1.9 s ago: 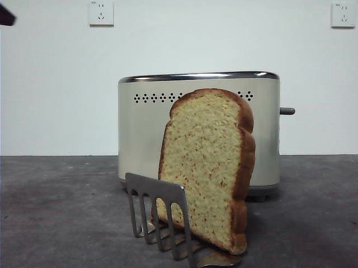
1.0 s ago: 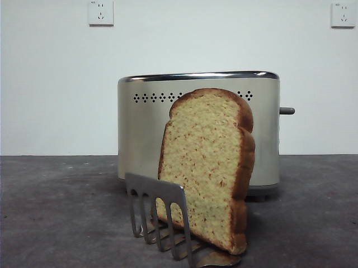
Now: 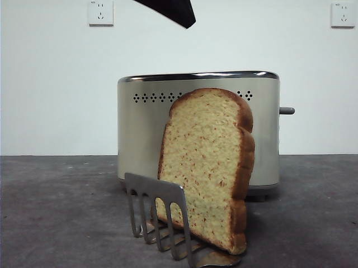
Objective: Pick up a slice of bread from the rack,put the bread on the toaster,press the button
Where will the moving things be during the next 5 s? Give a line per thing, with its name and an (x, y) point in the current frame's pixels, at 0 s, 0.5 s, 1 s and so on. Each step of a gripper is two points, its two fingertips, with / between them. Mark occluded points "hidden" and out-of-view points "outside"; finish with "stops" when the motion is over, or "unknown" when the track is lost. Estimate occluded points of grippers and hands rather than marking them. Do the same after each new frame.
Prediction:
slice of bread: (204, 167) (204, 167) (204, 167) (202, 166) (196, 164) (176, 100) (181, 22) (193, 23) (194, 32) (200, 67) (202, 88)
left gripper: (188, 27)/(194, 21) (190, 60)/(209, 52) (191, 95)/(216, 85) (184, 117)/(207, 107) (183, 110)/(195, 104) (166, 42)/(172, 39) outside outside outside (202, 41)/(203, 40) (207, 54)/(208, 53)

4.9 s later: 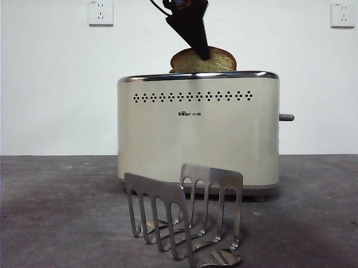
slice of bread: (204, 88) (198, 87) (198, 87) (198, 87) (198, 87) (198, 88) (198, 103) (197, 111) (197, 113) stops
gray toaster lever: (287, 118) (287, 116) (287, 116) (287, 116) (287, 116) (287, 118) (287, 133) (286, 145) (286, 147) stops
left gripper: (206, 59)/(208, 58) (209, 39)/(211, 36) outside outside outside outside outside outside outside outside outside
right gripper: outside outside outside (293, 62)/(295, 65) (281, 79)/(282, 81) (285, 109)/(287, 112) (283, 126)/(285, 128) (279, 137)/(281, 140) (279, 139)/(281, 142) (282, 140)/(284, 143) (281, 142)/(284, 145)

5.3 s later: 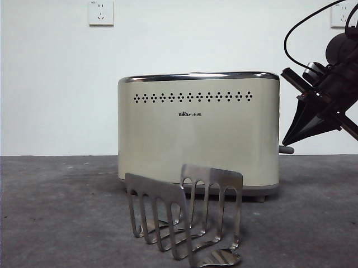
slice of bread: (197, 114) (197, 114) (197, 105) (198, 85) stops
gray toaster lever: (286, 150) (286, 149) (286, 133) (287, 115) stops
right gripper: (282, 142)/(284, 145) (280, 142)/(283, 144) (289, 124)/(291, 127) (302, 56)/(304, 59) outside outside outside outside outside outside outside

